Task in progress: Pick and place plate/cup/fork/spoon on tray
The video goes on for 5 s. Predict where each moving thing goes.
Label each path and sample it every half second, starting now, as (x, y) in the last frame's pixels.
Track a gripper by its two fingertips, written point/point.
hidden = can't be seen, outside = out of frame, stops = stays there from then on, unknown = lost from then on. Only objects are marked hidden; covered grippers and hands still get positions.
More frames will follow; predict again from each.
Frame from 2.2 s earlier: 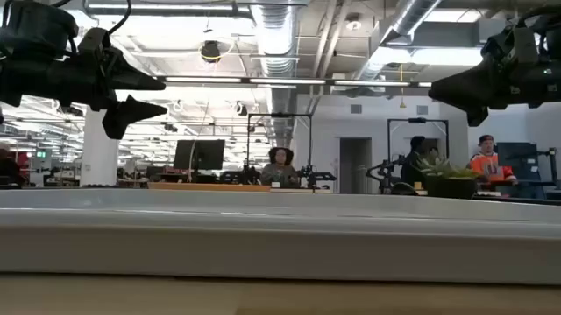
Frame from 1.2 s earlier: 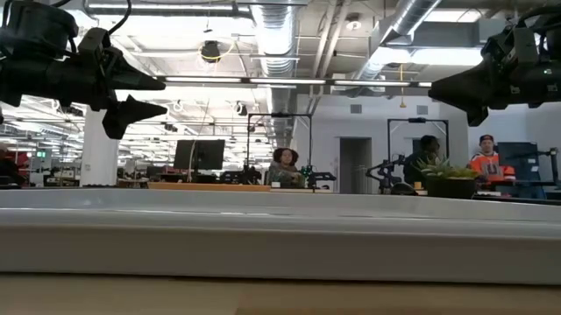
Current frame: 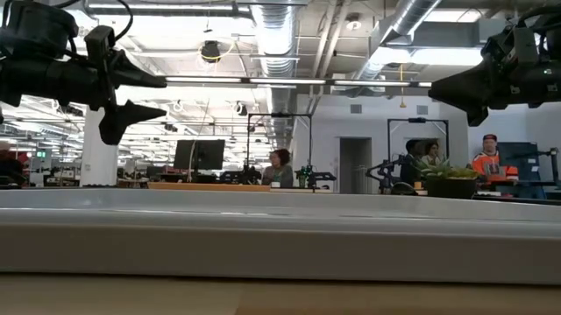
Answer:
robot's left gripper: (166, 115)/(167, 90) (166, 115)/(167, 90) (165, 122)/(170, 99) (163, 125)/(170, 100) (171, 83)/(171, 55) (183, 19)/outside (205, 29)/outside (205, 27)/outside (205, 23)/outside (207, 33)/(207, 3) (214, 48)/(216, 20)
robot's right gripper: (432, 89)/(428, 97) (432, 89)/(428, 97) (431, 89)/(428, 97) (431, 85)/(428, 98) (430, 70)/(429, 85) outside/(456, 19) outside outside outside outside outside

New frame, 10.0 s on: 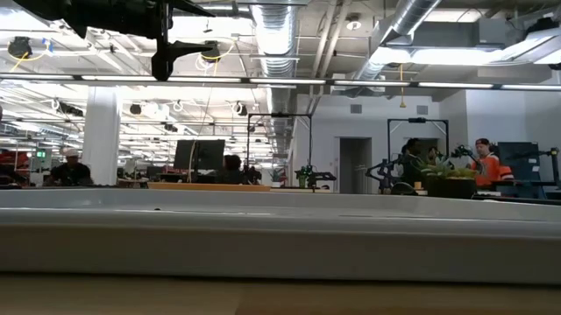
amber faceted cup: hidden hidden (481, 64) (359, 87) (316, 89) (294, 94) (283, 97) (283, 96) (284, 103) (283, 111) (283, 115)
robot's left gripper: (213, 47)/(216, 18) (214, 44)/(215, 15) (216, 30)/outside (232, 35)/(238, 9) (260, 50)/(271, 27) (271, 78)/(285, 59) (266, 82)/(281, 65) (270, 79)/(273, 75) (272, 77)/(273, 76) (273, 79)/(284, 66) (267, 93)/(279, 78)
robot's right gripper: outside outside (499, 21)/(499, 22) (376, 73)/(377, 73) (337, 71)/(338, 71) (310, 81)/(310, 81) (300, 79)/(301, 79) (292, 73)/(292, 73) (295, 78)/(296, 78) (294, 83)/(295, 83) (295, 83)/(296, 83)

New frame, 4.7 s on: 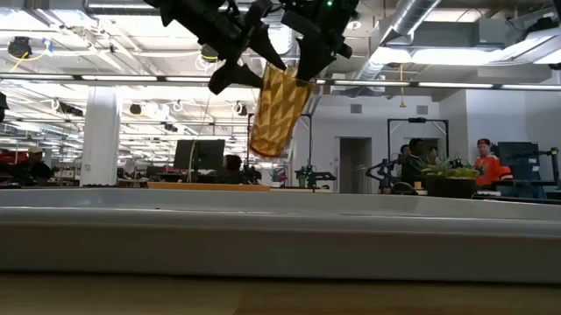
amber faceted cup: (280, 109) (286, 119) (297, 108) (307, 70) (225, 74) (160, 103) (150, 123) (148, 129) (146, 136) stops
robot's left gripper: (270, 91)/(283, 73) (266, 94)/(273, 85) (269, 93)/(269, 93) (277, 69)/(277, 68) (197, 62)/(197, 62) (150, 85)/(150, 85) (141, 101)/(141, 101) (142, 110)/(142, 110) (144, 112)/(144, 112) (139, 113)/(142, 111) (149, 97)/(159, 89)
robot's right gripper: (298, 85)/(299, 85) (291, 80)/(292, 80) (285, 72)/(287, 73) (304, 33)/(310, 37) (380, 4)/(383, 13) outside outside outside stops

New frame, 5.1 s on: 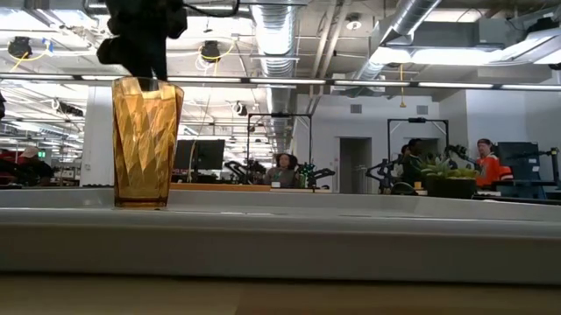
orange plate: (209, 187) (209, 187) (209, 187) (208, 187) (204, 187) (204, 187) (204, 187) (205, 187) (209, 187) (217, 185) (224, 184)
robot's left gripper: (154, 90)/(164, 82) (168, 53)/(182, 41) (157, 41)/(171, 28) (158, 41)/(171, 29) (155, 43)/(173, 28) (145, 89)/(165, 83) (150, 142)/(172, 133) (149, 176)/(171, 170) (157, 189)/(172, 185) (164, 191)/(164, 191) (185, 178)/(185, 178)
robot's right gripper: outside outside (308, 68)/(321, 79) (265, 165)/(279, 173) (263, 180)/(283, 191) (259, 163)/(277, 176) (277, 125)/(295, 139) (293, 92)/(310, 107) (296, 83)/(313, 99) (294, 79)/(311, 96) (308, 54)/(324, 73)

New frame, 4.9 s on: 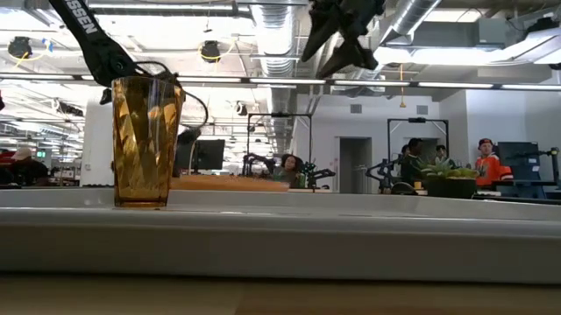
orange plate: (224, 184) hidden hidden hidden hidden hidden (147, 47) (125, 123) (113, 174) (115, 188) (116, 191)
robot's left gripper: (180, 182)/(180, 182) (200, 145)/(200, 145) (217, 52)/(217, 52) outside outside outside (7, 65)/(7, 65) (13, 140)/(13, 140) (17, 170)/(17, 170) (6, 174)/(11, 172) outside/(4, 173)
robot's right gripper: (303, 59)/(318, 78) (329, 36)/(343, 54) (344, 26)/(357, 44) (350, 24)/(362, 42) (353, 23)/(365, 42) stops

